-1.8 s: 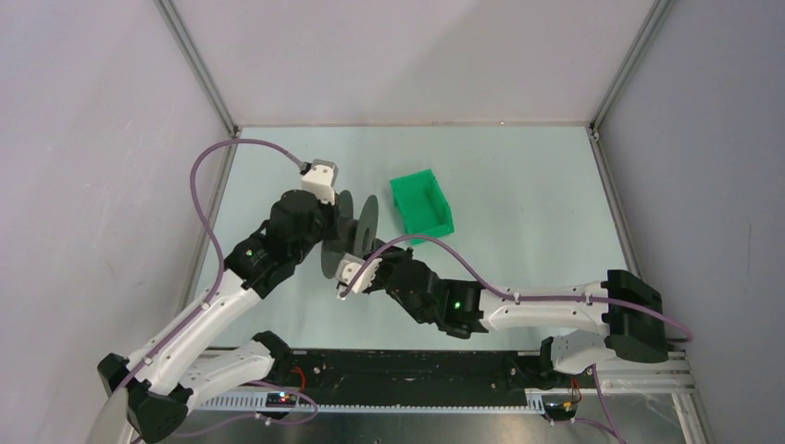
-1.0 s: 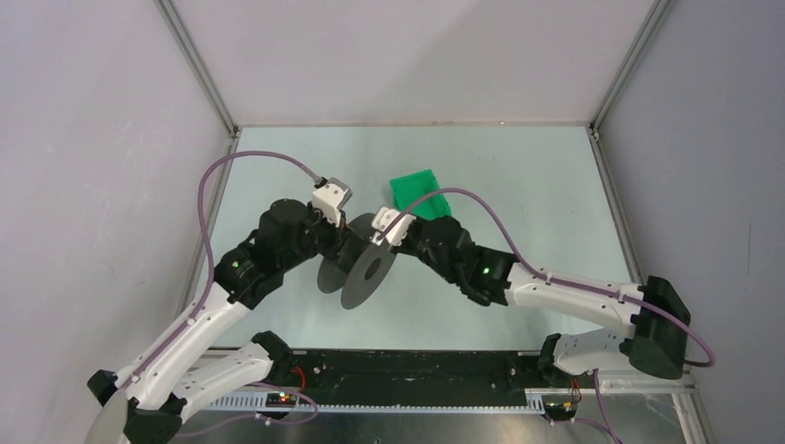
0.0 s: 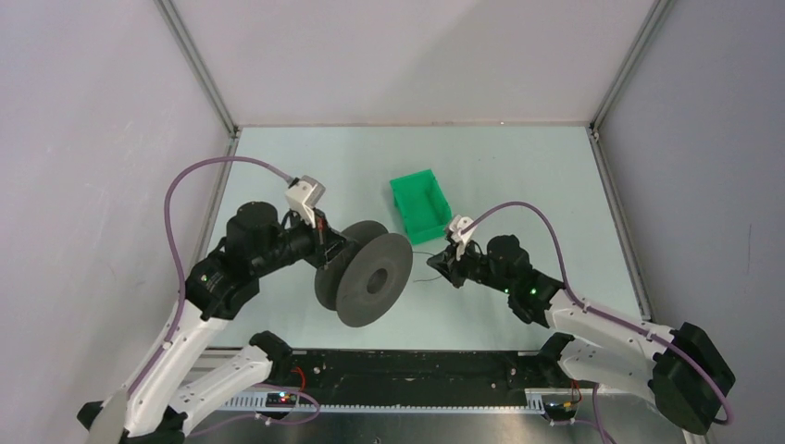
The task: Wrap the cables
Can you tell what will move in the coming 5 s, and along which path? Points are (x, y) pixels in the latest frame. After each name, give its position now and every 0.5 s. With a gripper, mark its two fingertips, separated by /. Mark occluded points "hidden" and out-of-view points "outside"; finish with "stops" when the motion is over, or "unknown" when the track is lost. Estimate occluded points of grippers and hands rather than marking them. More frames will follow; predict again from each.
dark grey spool: (363, 272) (374, 249) (377, 231) (371, 219) (370, 213) (368, 213) stops
thin dark cable: (420, 261) (421, 267) hidden (388, 274) (378, 269) (371, 272) (369, 280) (373, 280) hidden hidden hidden
robot's left gripper: (351, 239)/(351, 239) (350, 218)/(350, 218) (346, 204)/(346, 204) (333, 202)/(333, 202) (331, 201)/(331, 201) (328, 197)/(328, 197) (329, 197)/(329, 197) (327, 195)/(327, 195) (329, 193)/(329, 193) (327, 197)/(327, 197) (326, 203)/(326, 203)
robot's right gripper: (428, 260)/(428, 260) (417, 263)/(417, 263) (402, 261)/(402, 261) (390, 260)/(390, 260) (378, 256)/(378, 256) (373, 257)/(373, 257) (371, 267)/(371, 267) (375, 265)/(375, 265) (371, 269)/(371, 269) (373, 245)/(373, 245) (372, 234)/(372, 234)

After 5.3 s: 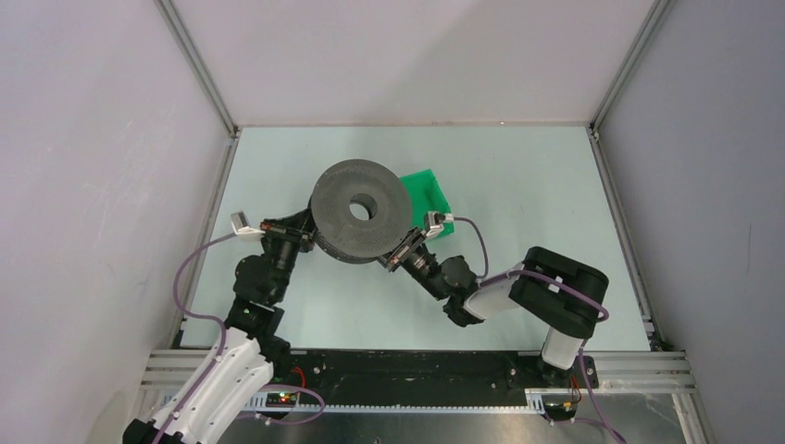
dark grey spool: (361, 211) (358, 213) (356, 213) (354, 213) (353, 213) (354, 212) (351, 208) (322, 194) (313, 187) (315, 191) (314, 197)
robot's left gripper: (322, 202)/(322, 202) (318, 206)/(318, 206) (318, 208)/(318, 208) (317, 208)/(317, 208) (318, 207)/(318, 207) (323, 207)/(323, 207) (313, 201)/(313, 201) (282, 190)/(282, 190) (279, 182)/(279, 182) (285, 186)/(285, 186) (286, 191)/(286, 188)
robot's right gripper: (360, 233)/(360, 233) (368, 226)/(368, 226) (374, 228)/(374, 229) (384, 229)/(384, 231) (401, 229)/(401, 231) (427, 244)/(431, 246) (469, 251)/(490, 254) (478, 258)/(503, 262) stops

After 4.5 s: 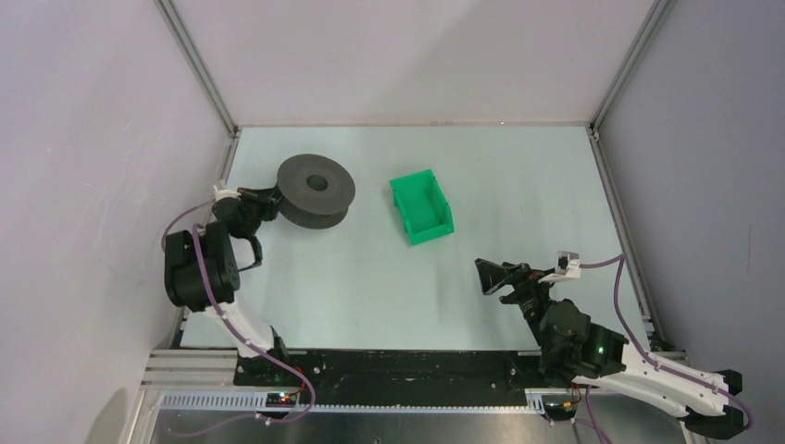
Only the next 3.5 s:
dark grey spool: (315, 191) (314, 197) (311, 202) (311, 207) stops
robot's left gripper: (285, 186)/(285, 186) (286, 190)/(286, 187) (279, 200)/(281, 194) (270, 207)/(272, 200) (252, 210)/(255, 201) (317, 174)/(328, 172) (344, 203)/(368, 221) (346, 212)/(369, 231)
robot's right gripper: (478, 259)/(503, 263) (479, 260)/(504, 263) (481, 261)/(506, 265) (481, 262)/(505, 265) (477, 264)/(504, 267) (485, 260)/(515, 265) (499, 261)/(531, 264) (516, 251)/(548, 251)

